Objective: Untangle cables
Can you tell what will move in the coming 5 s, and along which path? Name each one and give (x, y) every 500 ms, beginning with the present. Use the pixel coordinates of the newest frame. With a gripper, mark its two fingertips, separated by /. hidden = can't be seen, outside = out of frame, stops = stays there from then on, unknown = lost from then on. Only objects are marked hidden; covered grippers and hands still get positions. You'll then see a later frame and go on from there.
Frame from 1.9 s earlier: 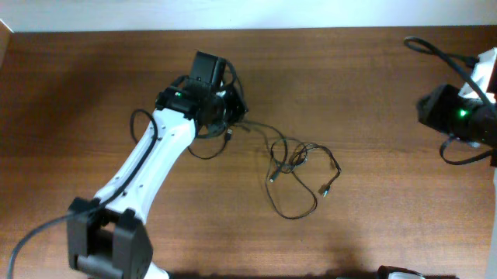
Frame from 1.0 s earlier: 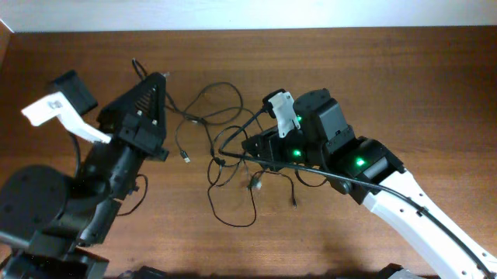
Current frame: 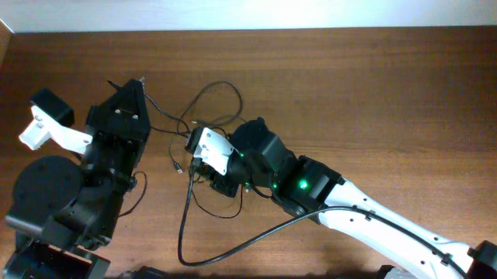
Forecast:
thick black cable: (212, 121) (224, 128) (221, 127) (216, 124) (214, 132) (214, 133) (216, 135) (216, 135) (220, 135) (230, 136) (234, 136)
thin kinked black cable: (217, 170) (284, 182) (283, 193) (261, 192) (268, 200) (278, 200) (478, 128) (475, 131) (470, 131) stops
long thin black USB cable: (177, 128) (194, 139) (206, 140) (175, 116) (167, 155) (159, 161) (158, 164) (160, 166) (200, 149) (221, 190) (216, 202)
robot's left gripper: (138, 84)/(138, 84) (133, 112)/(133, 112) (203, 61)/(203, 61) (79, 63)/(79, 63) (74, 110)/(74, 110) (90, 120)/(90, 120) (104, 127)/(104, 127) (112, 130)/(112, 130) (213, 108)/(213, 108) (252, 87)/(252, 87) (165, 171)/(165, 171)
robot's right gripper: (190, 168)/(195, 154) (295, 160)/(295, 160) (343, 162)/(348, 161) (241, 189)/(267, 168) (227, 163)/(246, 134) (243, 152)/(243, 151) outside outside (463, 43)/(483, 55) (414, 53)/(428, 64) (261, 127)/(287, 132)

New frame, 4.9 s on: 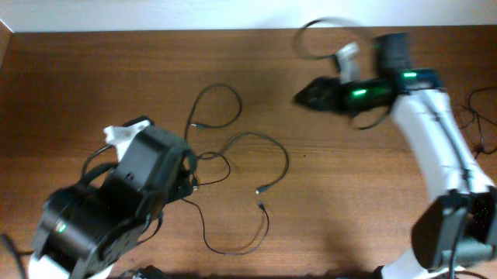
thick black cable: (235, 136) (232, 135) (285, 121) (359, 123) (359, 128) (334, 126) (338, 123) (355, 106) (369, 98) (372, 94) (372, 88)
long thin black USB cable: (217, 203) (210, 199) (215, 188) (130, 210) (128, 203) (186, 178) (186, 178) (186, 178) (168, 181) (152, 180) (149, 178)
robot's left gripper: (169, 170)/(169, 170) (157, 178)/(157, 178) (160, 188)/(160, 188) (121, 196)/(121, 196) (128, 136)/(128, 136) (149, 131)/(149, 131) (149, 135)/(150, 134) (149, 135)/(151, 134) (149, 135)/(151, 134) (155, 171)/(201, 154) (157, 172)/(203, 156)
robot's right gripper: (292, 102)/(316, 107) (232, 131)/(252, 138) (273, 55)/(273, 55) (478, 71)/(478, 71) (360, 64)/(360, 64) (304, 140)/(324, 130) (305, 141)/(308, 138) (366, 72)/(382, 68) (310, 112)/(326, 105) (314, 118)/(314, 118) (389, 55)/(422, 56)

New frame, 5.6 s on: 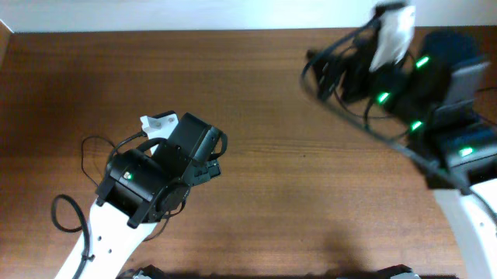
long thin black USB cable: (149, 178) (149, 178) (149, 178) (149, 178) (155, 172) (193, 143) (256, 130) (252, 130) (250, 130) (214, 132) (291, 145)
robot's left gripper: (157, 173)/(203, 157) (157, 173)/(204, 157) (134, 191)/(162, 152) (126, 200)/(154, 168) (152, 205)/(162, 175) (203, 106)/(203, 106) (227, 123)/(262, 114) (91, 188)/(135, 164) stops
robot's right gripper: (314, 51)/(357, 39) (329, 155)/(369, 146) (330, 183)/(369, 176) (328, 182)/(366, 178) (328, 182)/(366, 178) (328, 182)/(366, 177) (328, 182)/(366, 178) (310, 175)/(340, 173) (306, 124)/(313, 127) (230, 113)/(253, 110) (319, 135)/(319, 135)

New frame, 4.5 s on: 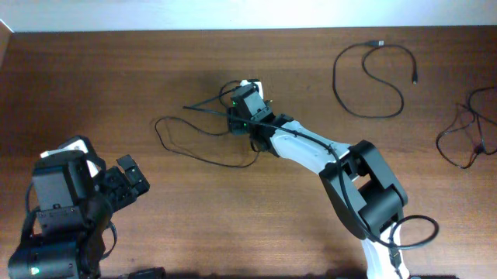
long thin black USB cable: (214, 132) (291, 145) (358, 165) (365, 176) (381, 188) (402, 199) (397, 192) (392, 184) (408, 172) (412, 167) (412, 167)
robot's right gripper: (230, 113)/(253, 110) (319, 135)/(319, 135) (427, 136)/(464, 155) (288, 132)/(308, 122) (358, 131)/(358, 131) (414, 158)/(454, 181) (459, 188)/(479, 226) (443, 184)/(443, 184) (413, 135)/(441, 134) (465, 128)/(493, 146) outside

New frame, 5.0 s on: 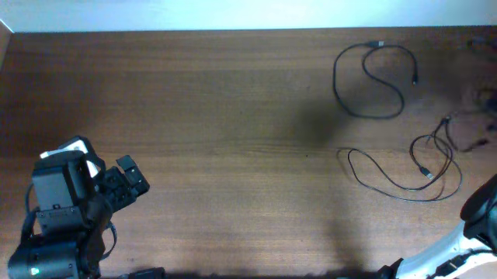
robot's left gripper: (91, 189)/(135, 164) (91, 189)/(135, 164) (91, 189)/(135, 164) (91, 189)/(134, 164) (90, 189)/(135, 164) (90, 189)/(135, 164) (90, 189)/(135, 164) (90, 189)/(135, 164) (90, 189)/(135, 164) (90, 189)/(135, 164) (93, 235)/(141, 220)
robot's right gripper: outside outside (347, 23)/(392, 18) (432, 186)/outside (464, 198)/outside (385, 160)/(425, 170) (384, 164)/(422, 175) (387, 163)/(427, 174) (370, 168)/(414, 168) stops

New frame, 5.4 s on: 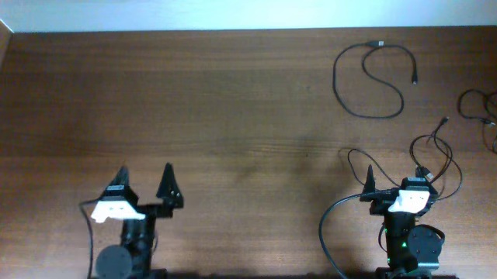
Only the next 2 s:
robot's left gripper: (126, 166)/(166, 163) (143, 168)/(184, 171) stops

